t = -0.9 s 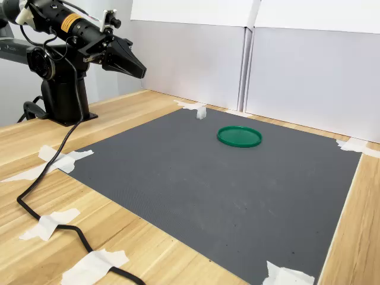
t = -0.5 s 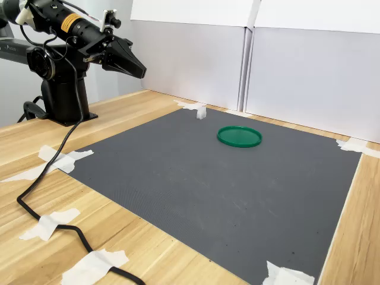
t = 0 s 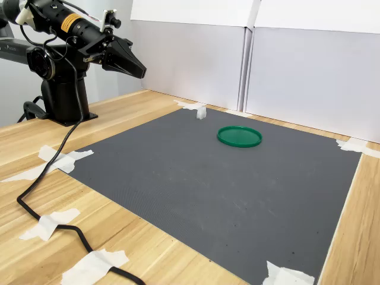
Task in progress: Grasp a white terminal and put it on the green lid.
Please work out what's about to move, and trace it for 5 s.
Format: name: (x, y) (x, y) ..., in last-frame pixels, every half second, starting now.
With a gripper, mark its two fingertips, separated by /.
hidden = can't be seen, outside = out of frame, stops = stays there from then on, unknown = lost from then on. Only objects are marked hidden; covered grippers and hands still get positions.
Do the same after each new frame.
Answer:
gripper: (143, 76)/(143, 76) (144, 68)/(144, 68) (144, 52)/(144, 52) (146, 30)/(146, 30) (147, 42)/(152, 46) (166, 39)/(188, 42) (172, 54)/(197, 58) (181, 79)/(207, 83) (188, 98)/(212, 105) (190, 104)/(211, 113) (192, 108)/(210, 116)

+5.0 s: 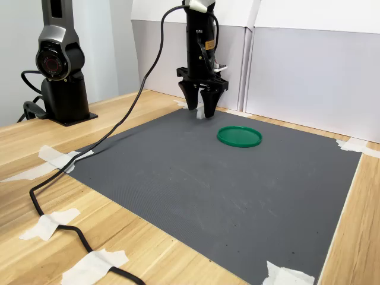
white terminal: (201, 113) (201, 105) (201, 98) (213, 90) (239, 100) (239, 122) (240, 129) stops
gripper: (192, 108)/(210, 116) (198, 112)/(203, 114) (196, 110)/(199, 112) (215, 88)/(217, 89) (241, 103)/(244, 104) (237, 124)/(241, 126) (233, 114)/(251, 123) (243, 36)/(250, 34) (181, 29)/(181, 29) (135, 48)/(135, 48) (131, 35)/(131, 35)

